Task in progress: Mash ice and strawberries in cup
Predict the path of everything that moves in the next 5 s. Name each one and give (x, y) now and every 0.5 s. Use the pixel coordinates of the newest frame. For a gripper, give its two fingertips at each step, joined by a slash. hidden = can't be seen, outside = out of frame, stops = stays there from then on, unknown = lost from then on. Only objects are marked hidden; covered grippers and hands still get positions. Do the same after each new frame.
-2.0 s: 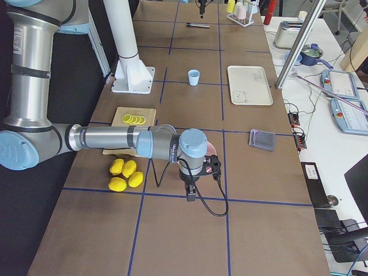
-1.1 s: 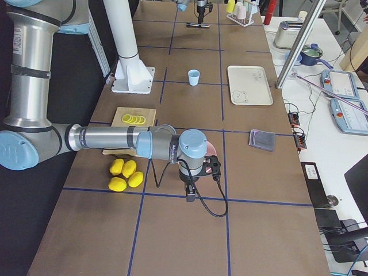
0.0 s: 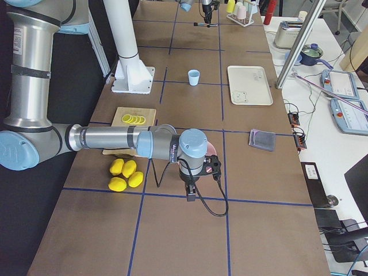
steel muddler with black tip: (205, 25) (210, 32) (210, 39) (201, 47) (198, 53) (194, 58) (193, 62) (193, 63) (195, 61) (200, 53) (205, 46)
robot's left gripper: (210, 26)/(209, 28) (223, 26)/(221, 27) (213, 43)/(209, 43) (204, 43)/(200, 44) (202, 47)/(198, 48) (197, 55)/(192, 56) (195, 60)/(191, 61) (194, 63)/(190, 64) (197, 59)/(193, 60) (206, 52)/(201, 53) (205, 44)/(201, 46)

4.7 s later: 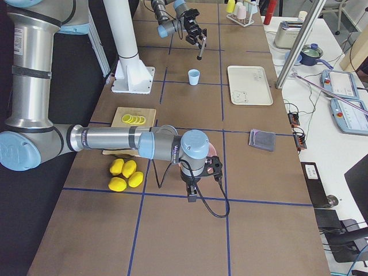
steel muddler with black tip: (202, 48) (207, 43) (210, 38) (207, 31) (205, 24) (202, 19) (201, 24) stops
robot's left gripper: (206, 47)/(201, 49) (208, 43)/(204, 46) (214, 37)/(211, 39) (217, 21)/(216, 23) (210, 17)/(209, 19) (206, 19)/(206, 21) (204, 22)/(204, 25) (203, 20)/(202, 26) outside/(204, 6) outside outside

